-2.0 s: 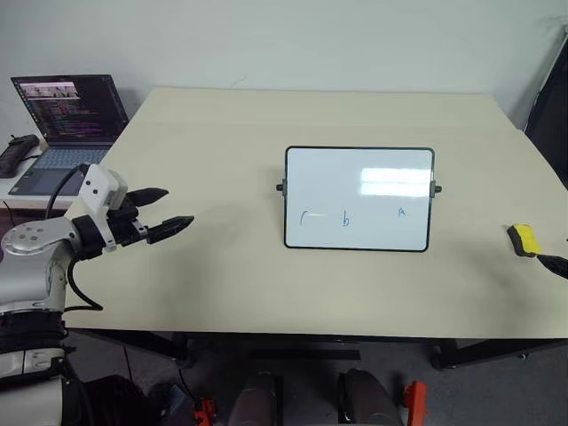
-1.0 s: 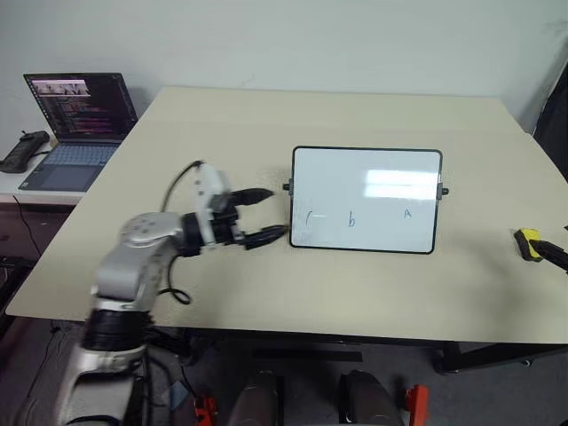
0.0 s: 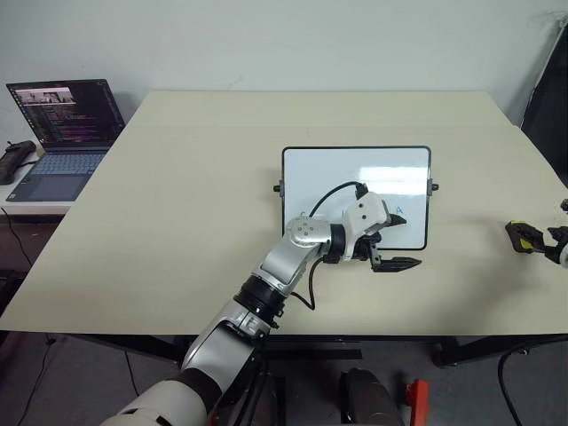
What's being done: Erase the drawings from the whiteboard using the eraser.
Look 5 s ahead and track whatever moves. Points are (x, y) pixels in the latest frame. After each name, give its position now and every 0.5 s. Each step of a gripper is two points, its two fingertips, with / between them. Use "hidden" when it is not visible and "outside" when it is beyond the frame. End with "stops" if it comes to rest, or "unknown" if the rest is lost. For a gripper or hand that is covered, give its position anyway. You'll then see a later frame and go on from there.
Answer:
yellow and black eraser: (521, 236) (521, 236) (518, 234) (512, 233) (512, 233) (511, 233) (509, 233) (510, 233) (511, 232) (512, 229) (466, 171)
left gripper: (407, 221)/(422, 262) (408, 220)/(424, 262) (407, 220)/(422, 262) (408, 220)/(424, 261) (408, 220)/(424, 261) (408, 220)/(423, 261) (408, 221)/(423, 262) (407, 222)/(422, 263) (407, 222)/(422, 263) (406, 222)/(422, 263) (297, 200)/(311, 241)
right gripper: (510, 225)/(529, 228) (508, 227)/(527, 230) (519, 229)/(529, 228) (510, 227)/(521, 227) (497, 226)/(518, 227) (496, 227)/(523, 228) (498, 228)/(517, 227) (494, 231)/(519, 230) (495, 232)/(519, 231) (505, 230)/(519, 229) (451, 178)/(478, 167)

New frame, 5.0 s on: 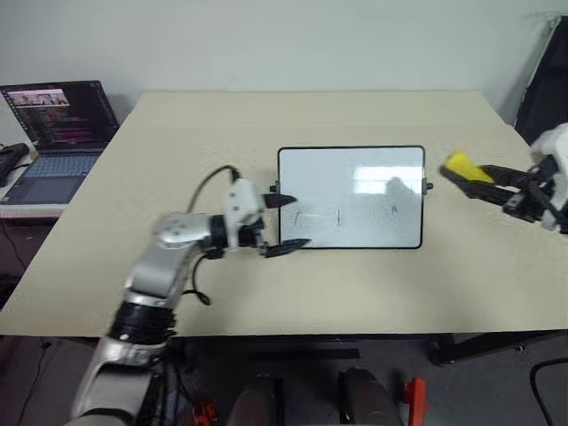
yellow and black eraser: (466, 171) (317, 204) (307, 199) (304, 220) (304, 245) (396, 213) (422, 204) (419, 202) (404, 199) (379, 197) (355, 196)
left gripper: (297, 200)/(311, 241) (240, 216)/(257, 254) (244, 222)/(260, 260) (245, 221)/(261, 258) (246, 215)/(262, 252) (265, 185)/(281, 229) (272, 192)/(288, 233) (269, 189)/(285, 231) (267, 191)/(282, 233) (270, 193)/(285, 235) (272, 195)/(288, 237)
right gripper: (451, 178)/(478, 167) (305, 213)/(320, 196) (300, 207)/(311, 191) (299, 226)/(308, 212) (297, 251)/(308, 234) (382, 222)/(400, 204) (407, 213)/(426, 196) (405, 211)/(423, 194) (390, 207)/(407, 191) (367, 204)/(383, 190) (344, 201)/(359, 188)

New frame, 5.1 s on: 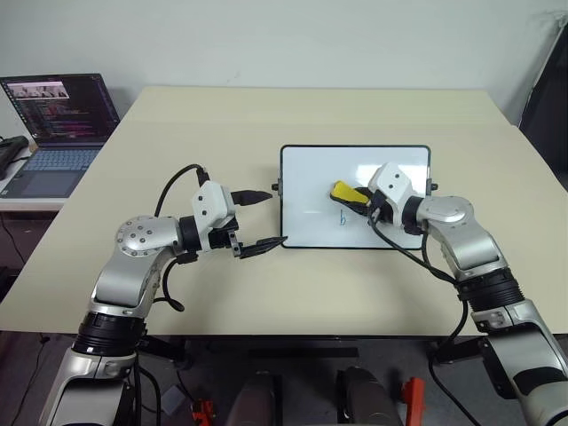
yellow and black eraser: (350, 195) (346, 210) (365, 222) (460, 217) (480, 217) (457, 206) (433, 196) (414, 189) (406, 201) (394, 218) (442, 178)
left gripper: (272, 195)/(288, 237) (273, 188)/(289, 230) (273, 181)/(288, 224) (265, 183)/(279, 226) (257, 182)/(272, 224) (259, 184)/(273, 226) (260, 187)/(274, 228) (261, 189)/(275, 230) (263, 189)/(277, 230) (264, 186)/(280, 228) (286, 183)/(301, 225)
right gripper: (339, 201)/(354, 188) (335, 217)/(351, 204) (354, 230)/(371, 216) (445, 225)/(466, 210) (465, 225)/(485, 209) (443, 214)/(463, 200) (420, 204)/(440, 190) (402, 196)/(422, 184) (396, 204)/(413, 194) (384, 222)/(401, 212) (433, 186)/(456, 175)

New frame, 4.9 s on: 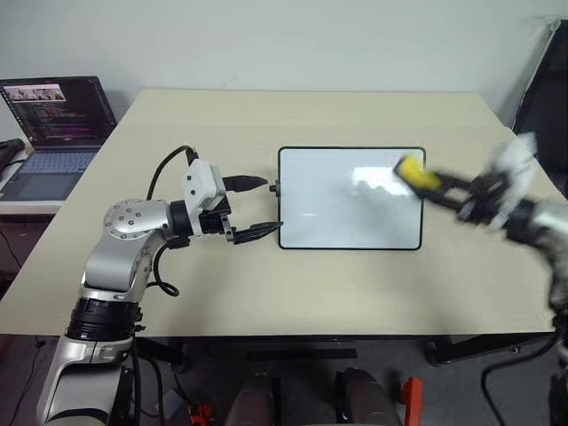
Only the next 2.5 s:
yellow and black eraser: (417, 176) (541, 186) (509, 228) (507, 236) (505, 236) (514, 241)
left gripper: (268, 182)/(283, 223) (357, 189)/(371, 236) (371, 195)/(385, 244) (364, 196)/(377, 243) (212, 121)/(251, 139) (213, 173)/(250, 185)
right gripper: (406, 184)/(430, 172) (541, 193)/(557, 188) (507, 231)/(521, 228) (491, 228)/(525, 231) (462, 189)/(499, 185) (432, 209)/(467, 208)

